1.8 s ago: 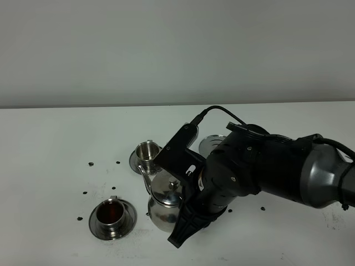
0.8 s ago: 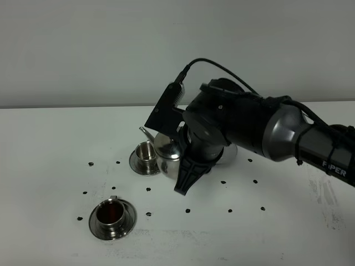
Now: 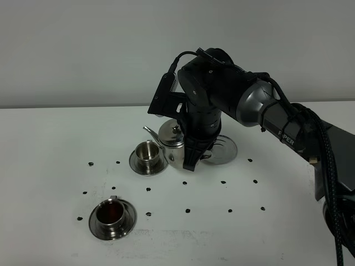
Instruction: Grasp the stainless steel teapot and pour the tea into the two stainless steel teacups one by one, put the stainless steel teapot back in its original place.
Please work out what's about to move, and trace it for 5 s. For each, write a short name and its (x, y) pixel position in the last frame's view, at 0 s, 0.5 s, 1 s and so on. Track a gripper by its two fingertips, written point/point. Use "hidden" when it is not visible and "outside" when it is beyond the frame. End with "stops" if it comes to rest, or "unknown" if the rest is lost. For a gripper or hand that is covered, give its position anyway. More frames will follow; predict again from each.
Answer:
stainless steel teapot: (177, 144) (180, 144) (182, 141) (186, 136) (190, 133) (193, 131) (196, 130) (192, 130) (193, 128) stops
black robot gripper: (201, 155)/(205, 151) (204, 152)/(207, 148) (206, 147)/(209, 143) (210, 139)/(212, 135) (213, 135)/(216, 131) (216, 133)/(219, 129) (218, 132)/(221, 128) (214, 130)/(216, 127) (215, 127)/(217, 124) stops

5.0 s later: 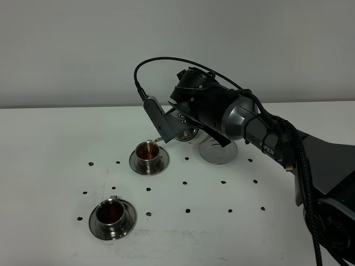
stainless steel teapot: (192, 126) (191, 126) (192, 125) (191, 126) (190, 125) (190, 125) (191, 124) (186, 131) (182, 128) (168, 113) (180, 118)
black robot gripper: (214, 125)/(216, 121) (212, 124)/(214, 120) (212, 122)/(215, 119) (211, 123)/(213, 119) (210, 122)/(212, 119) (210, 121)/(213, 118) (211, 121)/(213, 117) (208, 129)/(210, 126) (206, 132)/(208, 128) (191, 124)/(195, 120) (199, 136)/(204, 133)

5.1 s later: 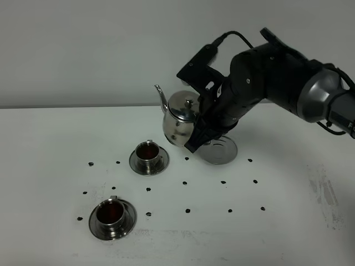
stainless steel teapot: (183, 119) (185, 141) (186, 160) (199, 144) (221, 115) (219, 125) (219, 131) (221, 132) stops
black robot gripper: (201, 139)/(206, 136) (200, 159)/(205, 157) (200, 178)/(205, 176) (212, 163)/(217, 161) (232, 136)/(237, 134) (230, 145)/(235, 143) (230, 150)/(235, 148) (231, 151)/(236, 149) stops

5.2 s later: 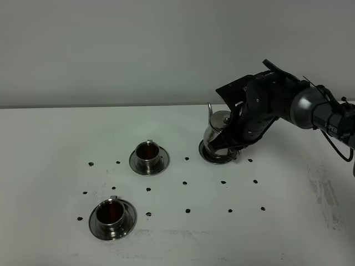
black robot gripper: (230, 154)/(236, 151) (227, 150)/(242, 145) (228, 140)/(245, 134) (230, 134)/(247, 128) outside outside outside outside outside outside outside

